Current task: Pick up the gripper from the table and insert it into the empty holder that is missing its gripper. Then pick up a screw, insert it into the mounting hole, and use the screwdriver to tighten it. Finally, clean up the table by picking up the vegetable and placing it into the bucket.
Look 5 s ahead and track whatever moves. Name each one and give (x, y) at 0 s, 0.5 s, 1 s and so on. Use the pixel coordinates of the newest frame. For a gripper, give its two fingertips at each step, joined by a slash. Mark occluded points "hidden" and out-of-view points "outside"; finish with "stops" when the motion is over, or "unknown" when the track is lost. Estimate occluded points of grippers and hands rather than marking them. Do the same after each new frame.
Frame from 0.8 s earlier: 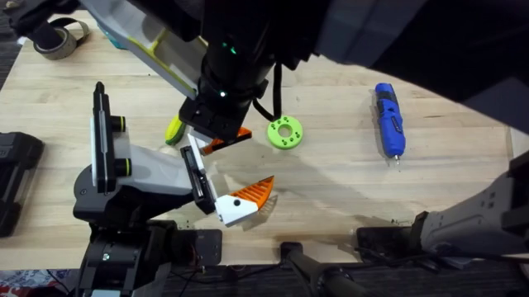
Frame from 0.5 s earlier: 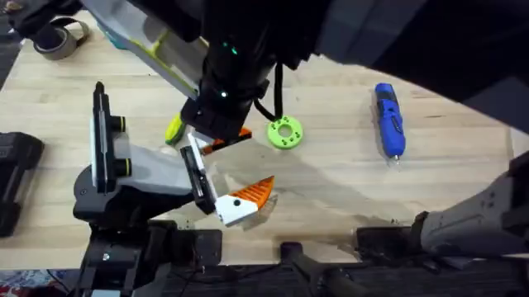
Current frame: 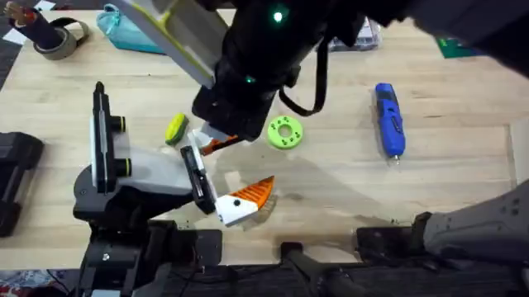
right gripper: (219, 130)/(224, 125) (213, 134)/(218, 129) (208, 138)/(213, 132) stops

